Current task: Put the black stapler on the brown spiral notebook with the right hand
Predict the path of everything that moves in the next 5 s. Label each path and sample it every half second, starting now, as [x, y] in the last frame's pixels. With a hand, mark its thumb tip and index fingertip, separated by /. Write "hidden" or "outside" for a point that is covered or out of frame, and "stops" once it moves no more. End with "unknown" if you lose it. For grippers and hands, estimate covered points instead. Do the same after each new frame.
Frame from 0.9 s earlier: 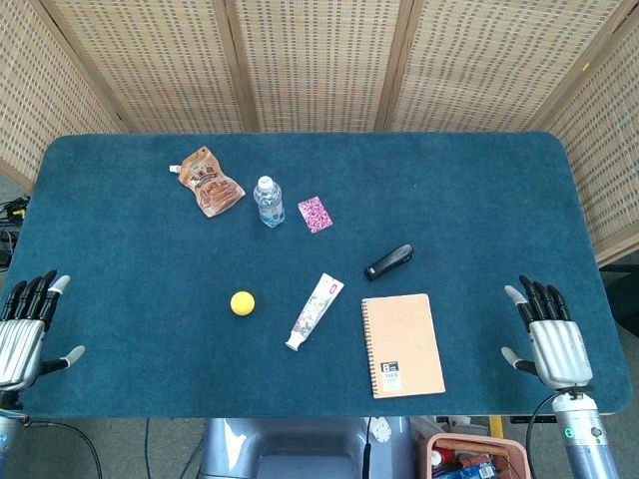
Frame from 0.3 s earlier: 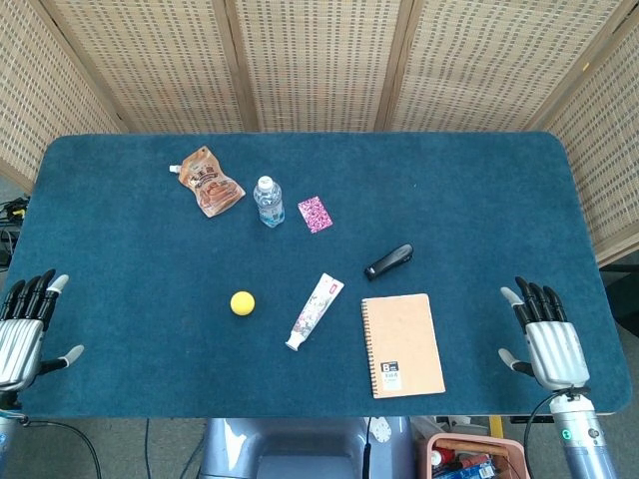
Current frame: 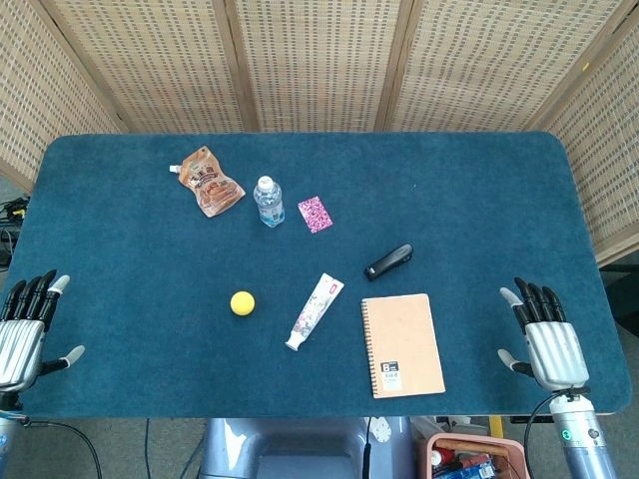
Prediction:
black stapler: [389, 261] [389, 261] [389, 261] [389, 261] [389, 261] [390, 265] [391, 272] [393, 277] [403, 291] [397, 327] [390, 338]
left robot hand: [83, 347]/[68, 277] [80, 346]/[63, 275] [78, 343]/[59, 272] [76, 341]/[56, 270] [75, 340]/[56, 270] [75, 340]/[55, 270] [75, 340]/[54, 270] [76, 340]/[56, 270] [80, 344]/[61, 272] [85, 347]/[68, 275] [86, 346]/[68, 275]
right robot hand: [499, 351]/[501, 289] [479, 331]/[478, 269] [443, 299]/[433, 242] [410, 286]/[397, 231] [396, 282]/[383, 234] [395, 283]/[385, 249] [392, 284]/[387, 260] [394, 287]/[389, 265] [405, 301]/[398, 279] [403, 336]/[391, 316] [395, 346]/[380, 329]

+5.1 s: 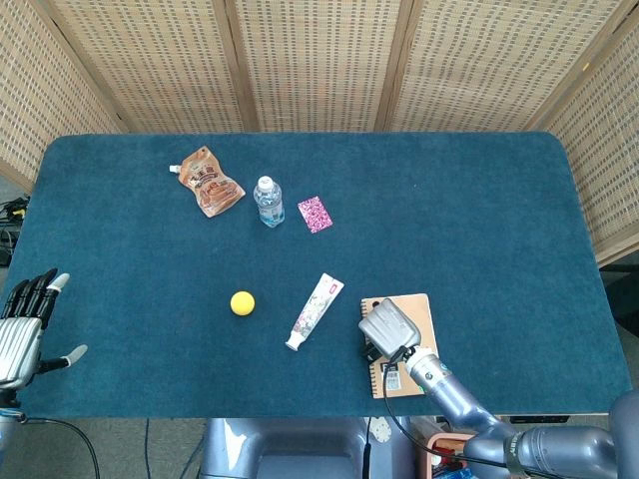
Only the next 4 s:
black stapler: [388, 338] [392, 338] [391, 341] [395, 334] [400, 334] stops
right robot hand: [393, 347]/[377, 330] [393, 348]/[378, 328] [385, 352]/[370, 325] [386, 347]/[364, 305] [388, 344]/[367, 297] [395, 330]/[376, 278] [421, 311]/[407, 253] [466, 325]/[455, 265] [489, 339]/[491, 278]

